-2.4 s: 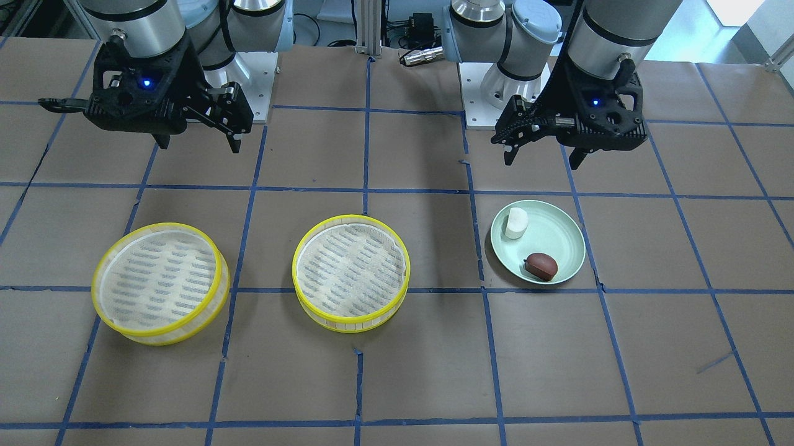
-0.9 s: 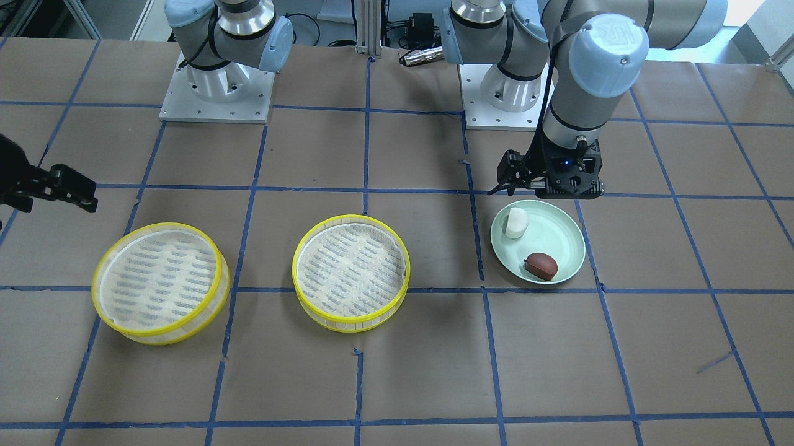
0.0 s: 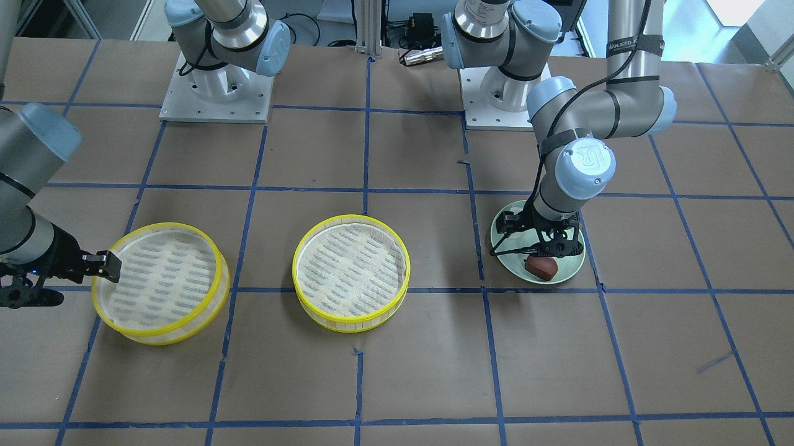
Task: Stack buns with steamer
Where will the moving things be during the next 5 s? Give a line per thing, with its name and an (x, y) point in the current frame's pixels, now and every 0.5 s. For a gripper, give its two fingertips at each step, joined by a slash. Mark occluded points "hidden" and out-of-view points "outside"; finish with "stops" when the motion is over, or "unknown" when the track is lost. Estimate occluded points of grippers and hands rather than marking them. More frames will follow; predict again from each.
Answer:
yellow-rimmed steamer tray: (161, 282) (159, 282) (156, 280) (155, 257) (153, 233) (184, 233) (254, 253) (308, 267) (328, 263) (347, 260) (353, 259)
robot's left gripper: (545, 231)/(506, 233) (534, 232)/(509, 233) (520, 236)/(515, 236) (455, 231)/(450, 232) (382, 253)/(377, 253) (369, 266)/(355, 267) (447, 266)/(399, 266) (564, 238)/(519, 233) (575, 246)/(534, 241) (562, 251)/(531, 249) (545, 259)/(540, 258)
robot's right gripper: (121, 278)/(86, 279) (112, 281)/(95, 282) (104, 281)/(100, 281) (68, 246)/(63, 246) (56, 213)/(51, 213) (118, 233)/(112, 233) (198, 252)/(193, 252) (280, 259)/(276, 259) (303, 253)/(299, 253) (296, 255)/(292, 255) (293, 256)/(288, 256)

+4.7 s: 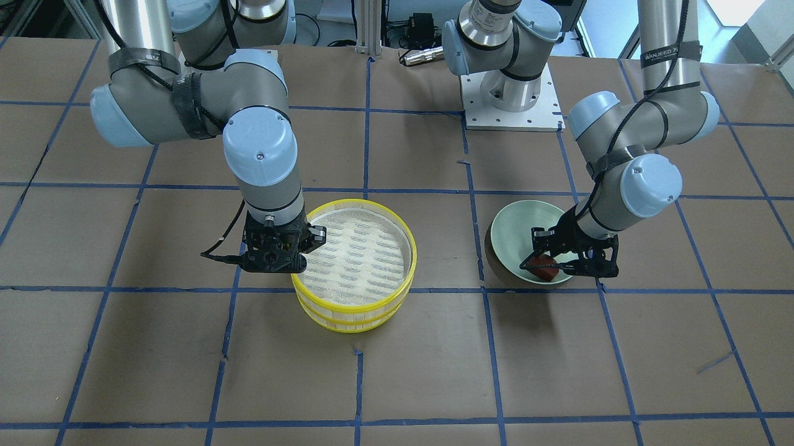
brown bun: (541, 265) (544, 265) (548, 265) (540, 262) (530, 259) (510, 255) (442, 245) (393, 238) stops
robot's left gripper: (551, 253)/(535, 252) (544, 262)/(543, 262) (546, 255)/(545, 254) (551, 246)/(550, 246) (535, 243)/(534, 243) (455, 230)/(454, 230) (385, 222)/(378, 223) (401, 224)/(357, 226) (502, 223)/(448, 219) (571, 151)/(513, 147) (575, 143)/(517, 140)
robot's right gripper: (295, 256)/(290, 255) (292, 257)/(287, 257) (290, 258)/(285, 257) (293, 256)/(289, 256) (302, 257)/(270, 256) (266, 220)/(209, 216) (241, 172)/(181, 165) (237, 165)/(177, 158) stops

